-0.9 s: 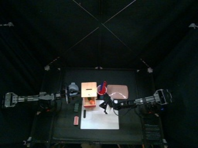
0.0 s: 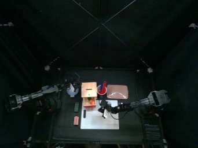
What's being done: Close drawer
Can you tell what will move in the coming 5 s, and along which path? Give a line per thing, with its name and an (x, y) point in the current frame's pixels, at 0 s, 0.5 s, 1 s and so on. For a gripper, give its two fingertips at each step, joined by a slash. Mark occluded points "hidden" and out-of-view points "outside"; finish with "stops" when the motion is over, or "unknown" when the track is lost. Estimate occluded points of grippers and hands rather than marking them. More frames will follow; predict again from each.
red drawer with toy food: (90, 101) (90, 101) (90, 101) (90, 100) (89, 98) (89, 95) (88, 93) (87, 93) stops
robot's left gripper: (79, 81)/(82, 86) (86, 75)/(89, 80) (89, 75)/(91, 78) (89, 77)/(91, 80) (89, 78)/(90, 81) (88, 78)/(90, 81) (88, 77)/(89, 79) stops
robot's right gripper: (99, 112)/(99, 111) (96, 114)/(96, 113) (94, 115)/(94, 113) (92, 111)/(92, 109) (90, 107)/(90, 106) (90, 102)/(90, 101) (88, 100)/(89, 99) (88, 99)/(89, 98) (88, 99)/(89, 98) (87, 99)/(87, 98) (89, 101)/(90, 100)

